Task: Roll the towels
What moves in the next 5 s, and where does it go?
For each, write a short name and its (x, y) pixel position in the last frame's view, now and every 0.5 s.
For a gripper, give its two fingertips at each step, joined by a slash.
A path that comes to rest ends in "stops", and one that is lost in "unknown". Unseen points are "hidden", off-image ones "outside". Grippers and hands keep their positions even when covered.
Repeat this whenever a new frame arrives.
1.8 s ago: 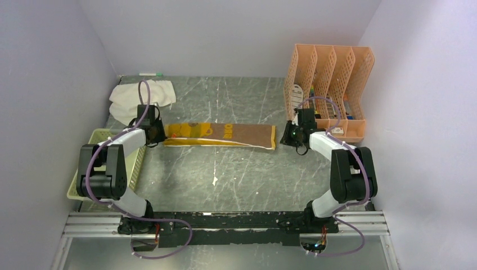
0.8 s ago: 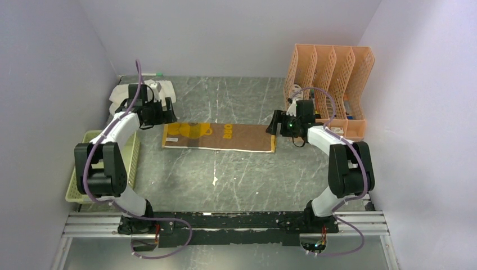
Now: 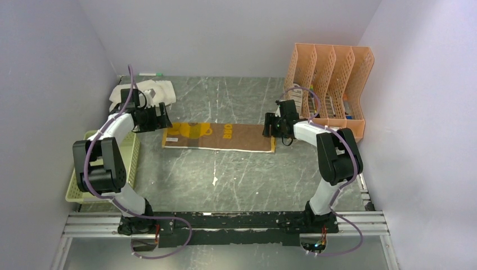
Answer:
brown and yellow towel: (219, 137) (219, 137) (221, 139) (235, 132) (234, 130) (227, 130) stops
robot's right gripper: (264, 134)/(276, 135) (263, 134)/(270, 135) (270, 138)/(271, 138) (282, 117)/(283, 117) (274, 104)/(275, 104) (240, 114)/(241, 114) (222, 117)/(222, 116) (214, 123)/(215, 123) (206, 133)/(214, 129) (193, 111)/(205, 108) (219, 115)/(220, 115)

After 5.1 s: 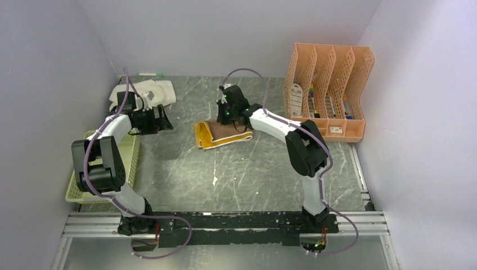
brown and yellow towel: (224, 131) (224, 131) (224, 131) (224, 131) (224, 131) (224, 131) (224, 131) (224, 131) (223, 133) (223, 143) (223, 150)
robot's left gripper: (157, 132)/(172, 128) (157, 132)/(172, 128) (164, 130)/(178, 126) (188, 120)/(201, 119) (192, 128)/(204, 128) (194, 130)/(207, 128) (199, 131)/(202, 131) (201, 130)/(201, 130) (200, 130)/(200, 130) (200, 139)/(200, 139) (209, 127)/(209, 127)
robot's right gripper: (217, 121)/(218, 120) (201, 132)/(201, 132) (197, 130)/(202, 129) (224, 110)/(225, 105) (238, 130)/(238, 123) (238, 131)/(239, 125) (244, 110)/(252, 110) (244, 126)/(252, 126) (245, 131)/(247, 131) (248, 155)/(249, 155) (241, 165)/(241, 165)

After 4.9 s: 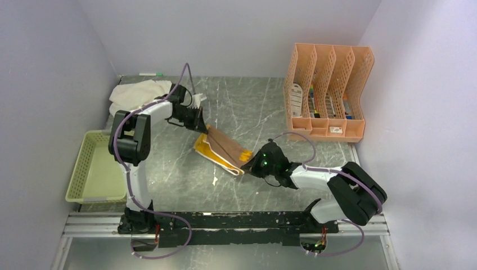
brown and yellow towel: (223, 151) (222, 147) (222, 143) stops
robot's left gripper: (207, 132)/(207, 132) (224, 118)/(224, 118) (225, 114)/(230, 122) (198, 70)/(210, 81) (186, 121)/(200, 129) (180, 141)/(192, 138) (178, 141)/(190, 138) (176, 141)/(186, 135) (176, 140)/(186, 133) (176, 141)/(186, 136) (187, 137)/(199, 141)
robot's right gripper: (242, 168)/(243, 169) (226, 161)/(227, 161) (212, 163)/(217, 171) (207, 158)/(221, 167) (226, 165)/(243, 151) (222, 174)/(224, 154) (219, 168)/(219, 156) (221, 169)/(221, 159) (221, 167)/(221, 160) (218, 159)/(218, 158) (218, 156)/(218, 156)

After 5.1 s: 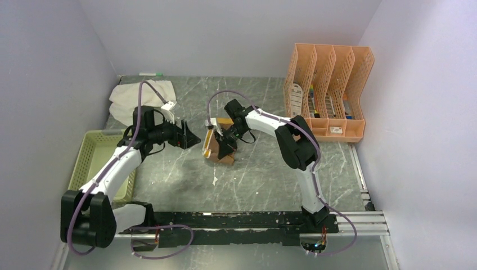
brown and yellow towel: (221, 141) (221, 141) (221, 140) (222, 140) (223, 137) (226, 134) (225, 134) (225, 134) (225, 134) (225, 132) (224, 136)
robot's left gripper: (188, 134)/(200, 140) (200, 136)/(209, 146) (210, 142)/(215, 152) (207, 142)/(214, 151) (207, 134)/(216, 143) (205, 137)/(215, 145) (206, 137)/(216, 145) (209, 138)/(217, 145) (209, 138)/(218, 144) (209, 138)/(217, 143) (198, 131)/(205, 134)
robot's right gripper: (219, 158)/(219, 157) (218, 156)/(218, 155) (217, 153)/(217, 153) (217, 153)/(217, 152) (220, 155)/(222, 147) (233, 112)/(246, 99) (228, 153)/(238, 132) (226, 163)/(227, 143) (221, 154)/(222, 138) (221, 149)/(221, 147) (219, 144)/(220, 143)

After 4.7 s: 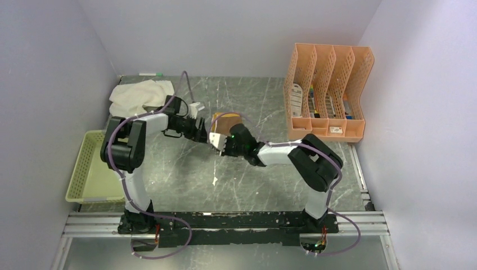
brown and yellow towel: (226, 131) (223, 140) (222, 145) (222, 145) (221, 143) (220, 141) (221, 139) stops
robot's left gripper: (203, 139)/(211, 142) (205, 129)/(212, 138) (203, 146)/(211, 154) (206, 146)/(213, 155) (204, 149)/(212, 158) (202, 145)/(212, 151) (203, 142)/(213, 148) (204, 141)/(214, 146) stops
robot's right gripper: (223, 147)/(223, 146) (217, 148)/(217, 147) (221, 161)/(221, 160) (218, 157)/(218, 156) (215, 155)/(215, 154) (212, 155)/(214, 150) (221, 140)/(230, 136) (243, 121)/(261, 114) (223, 152)/(233, 133) (216, 155)/(222, 137) (219, 151)/(224, 137)

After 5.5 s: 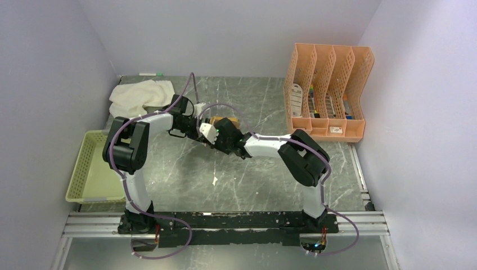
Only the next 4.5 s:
brown and yellow towel: (221, 134) (218, 141) (216, 146) (216, 146) (216, 144) (216, 144) stops
robot's left gripper: (205, 141)/(214, 144) (199, 141)/(208, 146) (201, 146)/(209, 152) (201, 151)/(209, 155) (201, 147)/(209, 151) (201, 147)/(210, 151) (201, 147)/(210, 151) (201, 148)/(209, 151) (200, 148)/(209, 151) (196, 148)/(205, 150)
robot's right gripper: (220, 147)/(221, 144) (220, 155)/(221, 152) (214, 160)/(214, 158) (214, 161)/(214, 158) (218, 150)/(228, 139) (219, 147)/(233, 129) (213, 155)/(219, 134) (216, 166)/(219, 147) (213, 156)/(216, 145) (215, 154)/(216, 149)

